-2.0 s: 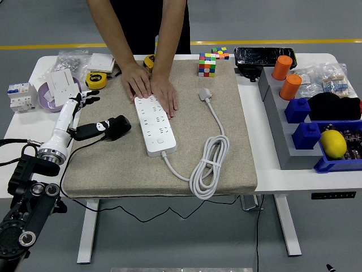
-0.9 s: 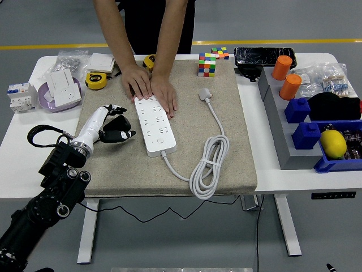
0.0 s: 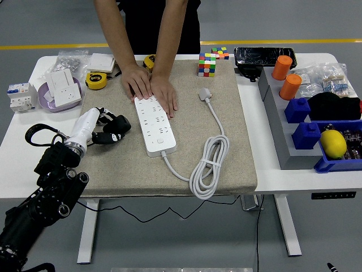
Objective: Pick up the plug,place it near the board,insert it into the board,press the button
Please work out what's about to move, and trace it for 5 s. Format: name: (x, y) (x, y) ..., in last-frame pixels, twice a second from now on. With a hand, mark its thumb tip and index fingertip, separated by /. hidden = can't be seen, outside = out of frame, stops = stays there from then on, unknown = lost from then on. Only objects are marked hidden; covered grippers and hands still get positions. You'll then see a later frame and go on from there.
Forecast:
black power adapter plug: (118, 127) (121, 122) (131, 105) (137, 116) (136, 118) (134, 120) (134, 121) (134, 122) stops
left robot hand: (124, 135)/(116, 118) (127, 131)/(119, 113) (136, 115)/(131, 94) (141, 125)/(139, 105) (140, 128)/(138, 107) (137, 129)/(136, 108) (137, 130)/(136, 109) (138, 131)/(138, 110) (139, 133)/(140, 110) (143, 133)/(143, 107) (156, 112)/(142, 90)

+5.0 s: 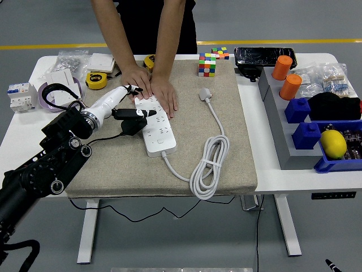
left robot hand: (156, 112)/(142, 90) (105, 69)/(91, 61) (119, 106)/(109, 100) (137, 121)/(128, 115) (144, 121)/(135, 115) (148, 120)/(139, 112) (156, 122)/(146, 111) (163, 124)/(151, 113) (166, 125)/(153, 112) (159, 126)/(144, 109) (159, 130)/(145, 111)

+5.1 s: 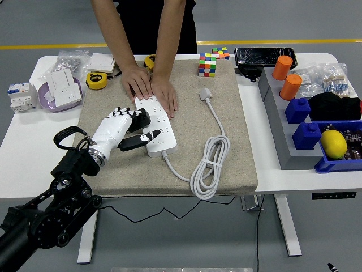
left robot hand: (159, 131)/(145, 112) (166, 134)/(151, 114) (175, 134)/(163, 110) (182, 144)/(176, 116) (161, 156)/(168, 136) (155, 155)/(163, 139) (155, 154)/(162, 141) (153, 152)/(160, 140) (151, 147)/(158, 136) (141, 130)/(139, 114) (130, 128)/(113, 98)

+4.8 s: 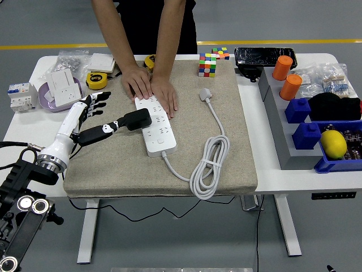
left robot hand: (125, 119)/(110, 93) (137, 142)/(117, 107) (136, 146)/(132, 127) (139, 150)/(144, 137) (149, 156)/(155, 134) (155, 160)/(161, 138) (154, 163)/(161, 141) (159, 157)/(166, 135) (167, 126)/(172, 102) (165, 88)/(158, 59) (167, 112)/(154, 83)

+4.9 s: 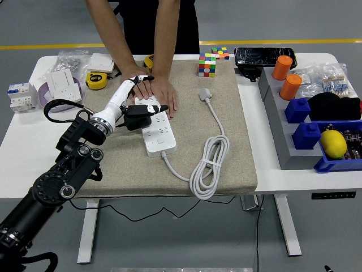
black power adapter plug: (137, 119) (137, 119) (137, 119) (137, 119) (137, 115) (130, 112) (121, 117) (121, 124) (120, 128) stops
left robot hand: (167, 107)/(154, 78) (163, 132)/(155, 104) (153, 131)/(144, 107) (146, 129)/(138, 109) (144, 124)/(136, 106) (137, 121)/(129, 103) (129, 126)/(120, 109) (130, 132)/(120, 115) (128, 102)/(117, 94) (85, 73)/(86, 71) (32, 80)/(51, 80)
human hand on the left: (152, 83)/(150, 95) (152, 83)/(150, 95) (152, 83)/(150, 95) (152, 83)/(150, 95) (152, 83)/(150, 95) (152, 83)/(150, 95) (139, 24)/(138, 33) outside outside outside outside
human hand on the right: (132, 101)/(169, 118) (132, 101)/(169, 118) (132, 101)/(169, 118) (132, 101)/(169, 118) (132, 101)/(169, 118) (132, 101)/(169, 118) (130, 97)/(168, 107) (187, 22)/(197, 28) outside outside outside

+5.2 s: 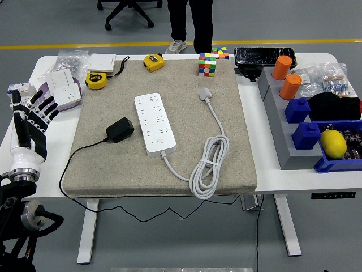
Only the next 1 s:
left robot hand: (16, 91)/(41, 92) (29, 102)/(48, 107) (38, 101)/(55, 106)

